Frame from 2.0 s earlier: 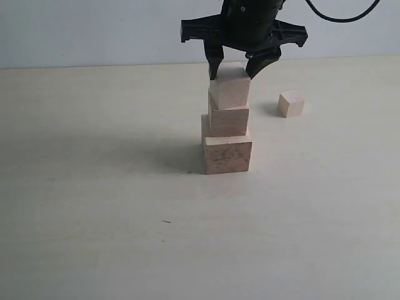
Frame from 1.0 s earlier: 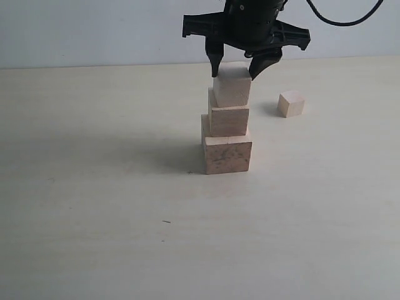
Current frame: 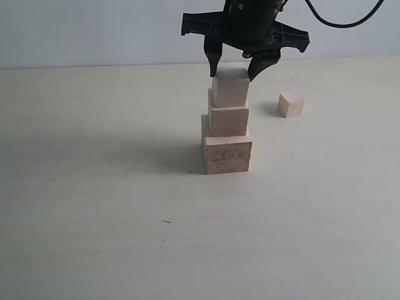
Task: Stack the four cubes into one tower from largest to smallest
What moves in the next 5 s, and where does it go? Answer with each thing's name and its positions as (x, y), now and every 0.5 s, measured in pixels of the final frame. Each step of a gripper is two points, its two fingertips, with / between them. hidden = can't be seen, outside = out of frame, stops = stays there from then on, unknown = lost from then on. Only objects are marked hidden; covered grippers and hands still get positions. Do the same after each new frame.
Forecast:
smallest wooden cube: (291, 104) (291, 104) (291, 104) (291, 104) (291, 104) (292, 107) (280, 60) (258, 10) (229, 48) (233, 49) (228, 51)
robot's right gripper: (213, 73)/(248, 78) (211, 73)/(249, 79) (209, 73)/(249, 80) (272, 22)/(308, 20) (293, 84)/(313, 77) (275, 106)/(303, 97) (294, 62)/(319, 60) outside (216, 46)/(246, 49) (230, 44)/(261, 49) (214, 45)/(246, 48)

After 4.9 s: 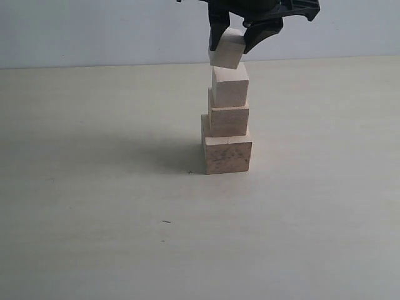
smallest wooden cube: (227, 49) (233, 61) (229, 40) (227, 51) (224, 45) (227, 43) (228, 48) (232, 53) (236, 61) stops
robot's right gripper: (213, 46)/(244, 50) (219, 60)/(250, 61) (216, 40)/(246, 42) (213, 49)/(243, 51) (210, 45)/(241, 46) (215, 40)/(245, 40) (214, 50)/(244, 49) (226, 42)/(257, 42) (221, 62)/(251, 61) (221, 62)/(251, 61) (220, 59)/(251, 58)

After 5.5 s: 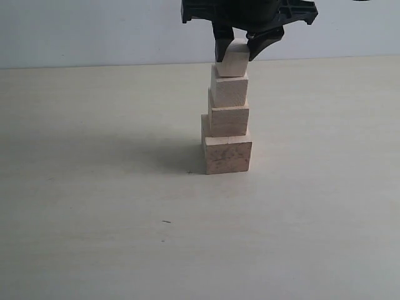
robot's right gripper: (218, 57)/(248, 57) (217, 67)/(253, 66) (208, 61)/(248, 63) outside outside outside outside outside stops

